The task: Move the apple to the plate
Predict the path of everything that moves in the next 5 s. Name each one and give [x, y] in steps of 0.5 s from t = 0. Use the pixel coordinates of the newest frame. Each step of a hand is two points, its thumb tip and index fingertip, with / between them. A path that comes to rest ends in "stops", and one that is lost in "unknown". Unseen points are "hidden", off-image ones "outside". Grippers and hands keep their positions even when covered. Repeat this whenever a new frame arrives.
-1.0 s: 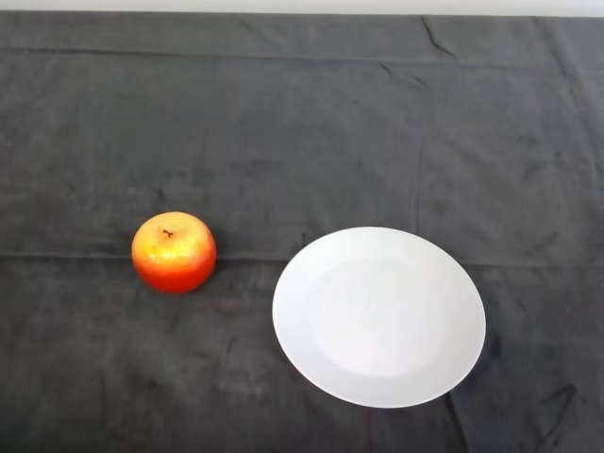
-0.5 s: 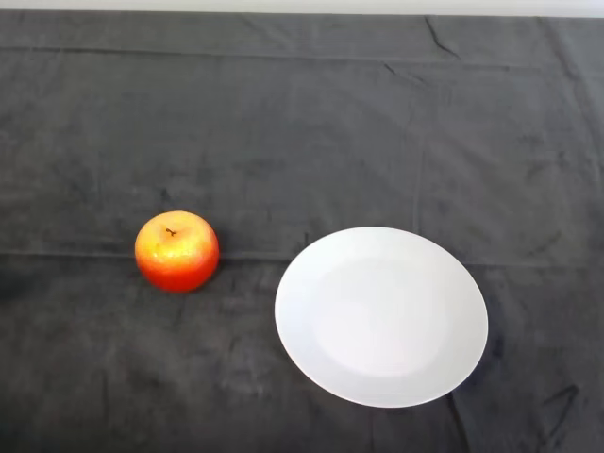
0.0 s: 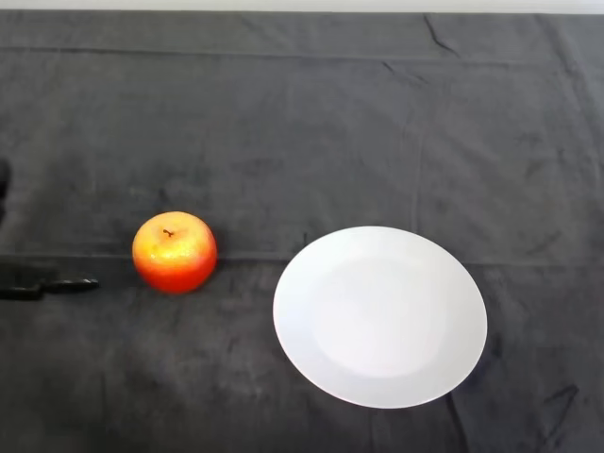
red and yellow apple: [175, 252] [175, 252] [175, 252] [181, 263] [181, 265] [189, 225] [243, 182] [334, 204] [373, 247] [377, 293] [374, 293]
black robot hand: [97, 284]/[6, 161] [153, 316]/[91, 138] [189, 340]/[154, 160] [214, 308]/[226, 215] [214, 306]/[227, 221] [224, 269]/[234, 184] [280, 235]/[292, 137] [363, 261]/[391, 163] [394, 310]/[437, 217] [394, 353]/[443, 268] [388, 357]/[441, 265]

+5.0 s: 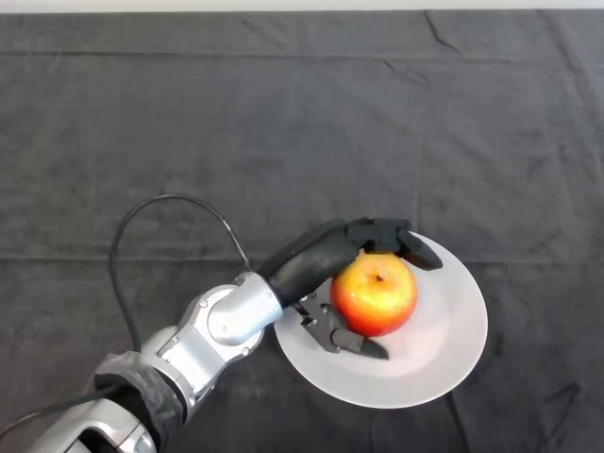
black robot hand: [388, 357]/[441, 265] [381, 366]/[420, 194] [368, 371]/[412, 190] [315, 334]/[360, 131] [273, 311]/[293, 95] [205, 294]/[201, 78] [150, 286]/[116, 75] [86, 277]/[3, 75] [42, 293]/[0, 99] outside outside

